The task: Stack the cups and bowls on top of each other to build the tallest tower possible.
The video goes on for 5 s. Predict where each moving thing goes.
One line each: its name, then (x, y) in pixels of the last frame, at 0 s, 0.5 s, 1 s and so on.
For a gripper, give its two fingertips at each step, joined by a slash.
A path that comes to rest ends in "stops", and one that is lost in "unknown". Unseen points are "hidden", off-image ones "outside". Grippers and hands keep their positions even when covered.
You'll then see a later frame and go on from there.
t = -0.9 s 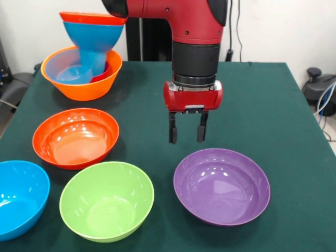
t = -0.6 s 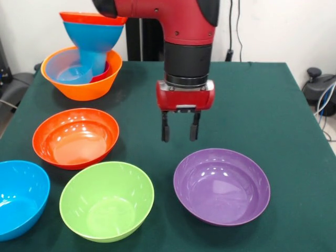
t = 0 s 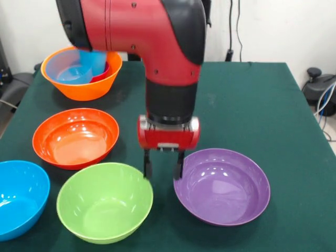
purple bowl: (222, 187) (222, 187) (222, 187) (222, 187) (222, 187) (225, 186) (231, 185) (233, 185) (236, 187) (243, 155) (260, 123)
green bowl: (105, 203) (96, 190) stops
gripper: (176, 175)/(154, 174) (193, 206)/(170, 205) (201, 206)/(178, 205) (193, 204)/(170, 203) (193, 201)/(171, 200) (202, 196)/(181, 196) (195, 193)/(190, 193) (196, 194)/(192, 194) (198, 190)/(198, 190) (198, 162)/(198, 162) (215, 142)/(215, 142)

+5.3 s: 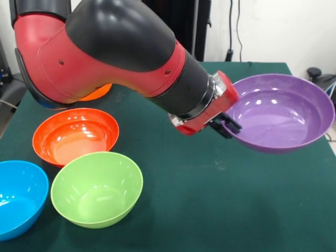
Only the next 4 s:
purple bowl: (277, 113) (282, 109) (279, 109) (260, 104) (208, 83) (176, 90) (155, 111) (156, 142) (155, 142)
shallow red-orange bowl: (76, 139) (76, 139) (76, 139) (76, 139) (76, 139) (76, 139) (74, 139) (69, 139) (69, 139)
gripper: (234, 135)/(234, 135) (243, 128)/(243, 128) (238, 131)/(238, 131) (227, 124)/(227, 124) (171, 101)/(171, 101) (112, 80)/(112, 80) (123, 75)/(117, 81) (141, 68)/(124, 84) (145, 69)/(128, 85)

